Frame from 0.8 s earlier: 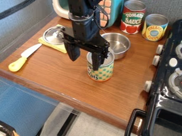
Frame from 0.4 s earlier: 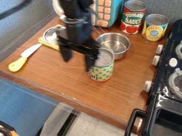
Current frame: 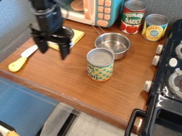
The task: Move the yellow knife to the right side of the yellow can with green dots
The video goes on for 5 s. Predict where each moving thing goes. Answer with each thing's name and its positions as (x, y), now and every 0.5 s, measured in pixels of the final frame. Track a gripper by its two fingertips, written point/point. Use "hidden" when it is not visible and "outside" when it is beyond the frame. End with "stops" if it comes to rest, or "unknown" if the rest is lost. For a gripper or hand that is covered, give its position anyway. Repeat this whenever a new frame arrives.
yellow-handled knife: (24, 58) (24, 58) (24, 58) (24, 58) (22, 58) (20, 57) (32, 58) (68, 69) (105, 80) (132, 86) (122, 75)
black robot gripper: (44, 53)/(63, 60) (23, 48)/(42, 53) (11, 53)/(29, 58) (7, 61)/(25, 65) (10, 63)/(24, 67) (11, 62)/(21, 65) (22, 64)/(34, 68) (58, 77)/(71, 82) (94, 89)/(108, 95) (121, 97)/(136, 104) (113, 86)/(127, 91)

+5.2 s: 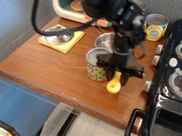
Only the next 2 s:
yellow-handled knife: (119, 70) (96, 61) (74, 53) (64, 52) (55, 52)
yellow can with green dots: (100, 64) (79, 60) (58, 56) (45, 54) (32, 51)
black robot gripper: (110, 81)/(123, 85) (87, 73)/(99, 77) (64, 64)/(76, 68) (55, 63)/(66, 66) (45, 62)/(56, 65)

